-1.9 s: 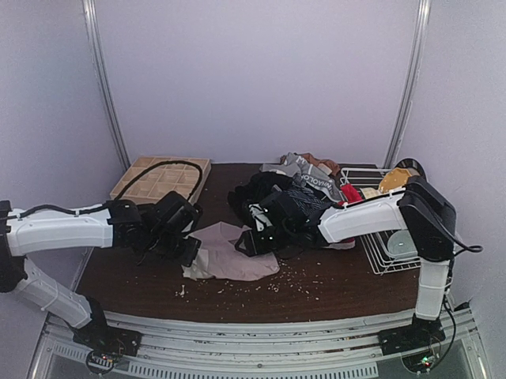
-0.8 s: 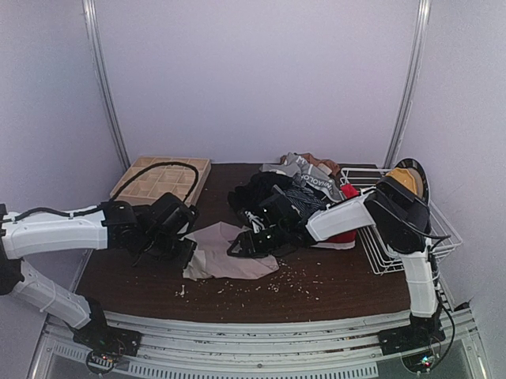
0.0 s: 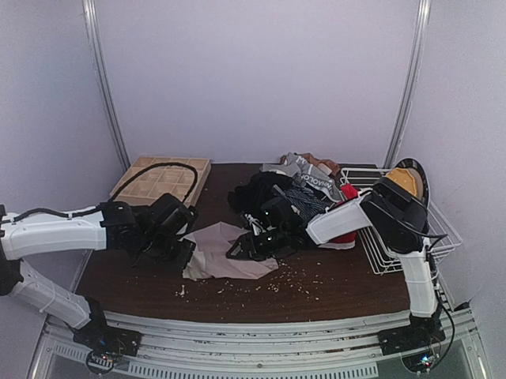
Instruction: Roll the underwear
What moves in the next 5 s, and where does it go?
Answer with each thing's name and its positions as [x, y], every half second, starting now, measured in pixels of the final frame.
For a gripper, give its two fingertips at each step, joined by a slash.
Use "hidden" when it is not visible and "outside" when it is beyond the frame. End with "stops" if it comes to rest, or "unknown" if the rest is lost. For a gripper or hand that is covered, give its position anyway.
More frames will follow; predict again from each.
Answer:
left gripper: [183, 269]/[188, 264] [180, 275]/[184, 270] [179, 275]/[184, 270] [186, 263]/[191, 259] [187, 299]/[192, 294] [180, 313]/[186, 306] [177, 313]/[184, 306] [176, 313]/[183, 306] [176, 313]/[183, 306] [176, 309]/[183, 303] [174, 299]/[182, 294]
right gripper: [226, 257]/[238, 259] [234, 260]/[244, 263] [239, 256]/[247, 259] [237, 235]/[246, 239] [235, 251]/[248, 257] [234, 270]/[250, 277] [233, 275]/[252, 282] [225, 270]/[246, 278] [221, 267]/[244, 274] [222, 267]/[245, 275] [226, 254]/[252, 267]

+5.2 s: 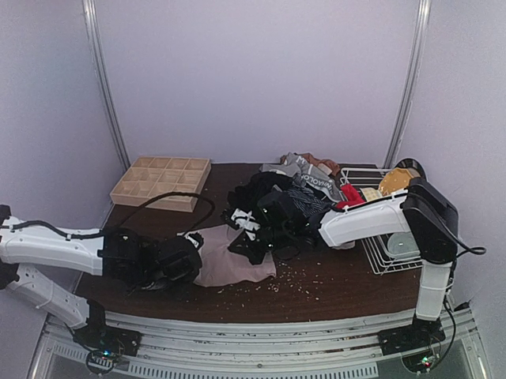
pale pink underwear: [225, 257] [223, 253] [221, 250] [221, 247] [221, 244] [221, 244] [221, 245] [221, 246] [222, 253] [227, 269] [231, 278]
left gripper: [174, 295]/[181, 291] [177, 272]/[183, 269] [183, 253]/[190, 254] [185, 245]/[193, 246] [188, 238]/[196, 239] [190, 238]/[198, 239] [191, 239]/[199, 239] [193, 239]/[201, 239] [193, 255]/[201, 254] [188, 269]/[195, 270] [188, 276]/[194, 277]
right gripper: [228, 249]/[254, 264] [231, 236]/[251, 254] [229, 226]/[241, 243] [229, 221]/[238, 237] [229, 218]/[236, 232] [227, 222]/[236, 235] [226, 226]/[237, 238] [225, 229]/[237, 241] [231, 260]/[239, 274] [230, 275]/[242, 294] [236, 288]/[252, 309]

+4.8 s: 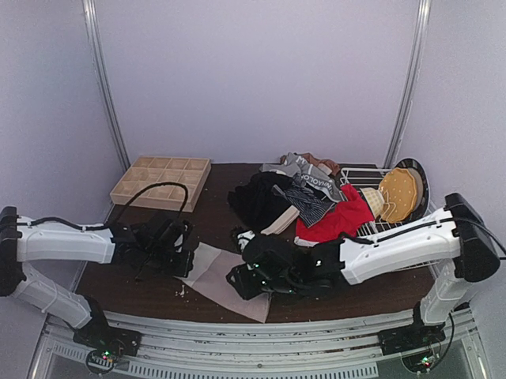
left gripper: [182, 276]/[188, 277] [195, 276]/[202, 276] [197, 272]/[205, 271] [189, 271]/[199, 262] [183, 280]/[190, 278] [176, 276]/[182, 272] [168, 272]/[175, 266] [172, 267]/[179, 262] [178, 263]/[186, 259] [177, 262]/[186, 257] [174, 266]/[181, 262]
right gripper: [227, 278]/[244, 299] [249, 301]/[262, 320] [261, 299]/[274, 319] [244, 275]/[260, 295] [246, 277]/[257, 297] [238, 294]/[253, 310] [229, 310]/[250, 324] [235, 315]/[258, 329] [248, 314]/[270, 329] [254, 314]/[275, 330] [253, 317]/[273, 333]

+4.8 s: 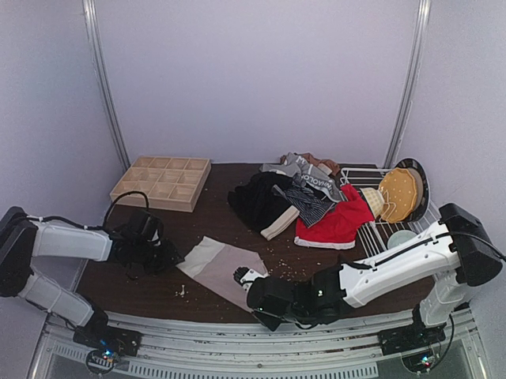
pale pink underwear: [230, 275] [226, 275] [222, 276] [221, 276] [221, 276] [220, 276] [219, 275] [217, 274] [219, 269] [218, 258] [217, 269]
left gripper: [176, 265]/[184, 261] [172, 268]/[177, 265] [168, 272]/[172, 269] [168, 273]/[171, 271] [167, 273]/[170, 271] [167, 269]/[170, 267] [168, 260]/[171, 258] [169, 259]/[172, 256] [173, 250]/[176, 247] [173, 243]/[176, 239] [165, 258]/[168, 255]
right gripper: [253, 314]/[273, 331] [254, 320]/[274, 335] [250, 327]/[271, 341] [248, 327]/[271, 341] [248, 324]/[271, 338] [249, 323]/[270, 336] [249, 318]/[267, 332] [249, 301]/[263, 315] [252, 288]/[264, 300] [254, 273]/[267, 283] [254, 294]/[268, 304]

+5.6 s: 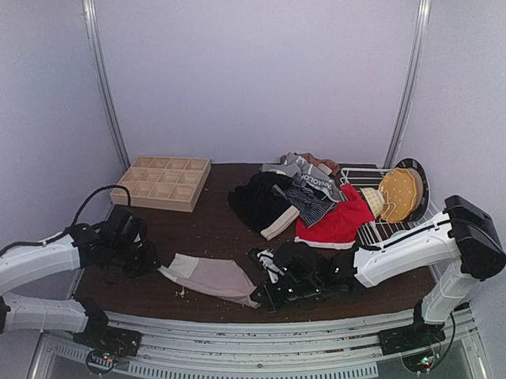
pale pink underwear: [212, 278] [213, 273] [213, 271] [213, 270] stops
left gripper: [157, 269]/[161, 266] [160, 261]/[163, 258] [164, 255]/[168, 252] [169, 250]/[173, 247] [169, 249]/[174, 246] [165, 241]/[171, 237] [172, 241]/[178, 238] [175, 252]/[183, 248] [175, 252]/[183, 248] [178, 254]/[186, 250] [179, 254]/[187, 249]
right gripper: [251, 298]/[266, 310] [251, 274]/[261, 287] [252, 273]/[261, 284] [254, 272]/[262, 281] [254, 269]/[262, 277] [254, 261]/[264, 270] [249, 255]/[263, 266] [258, 269]/[265, 282] [258, 269]/[268, 280] [246, 266]/[259, 276] [246, 267]/[258, 277]

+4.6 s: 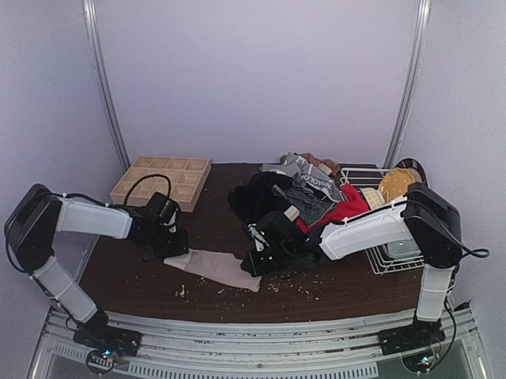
pale pink underwear: [214, 268] [216, 267] [216, 267] [216, 267] [217, 268] [218, 267] [220, 266] [221, 265] [226, 269] [230, 271] [234, 270]
left gripper: [180, 256]/[188, 253] [178, 253]/[186, 248] [180, 255]/[189, 248] [182, 257]/[193, 250] [184, 259]/[197, 252] [187, 262]/[199, 254] [190, 264]/[200, 257] [188, 261]/[195, 255] [195, 245]/[204, 240] [203, 233]/[213, 228] [218, 245]/[227, 240]
right gripper: [241, 266]/[254, 276] [248, 268]/[260, 278] [246, 267]/[259, 278] [240, 266]/[256, 277] [235, 265]/[253, 276] [240, 263]/[257, 274] [248, 260]/[264, 272] [251, 266]/[263, 276] [255, 261]/[267, 272] [258, 258]/[270, 271] [256, 273]/[264, 286]

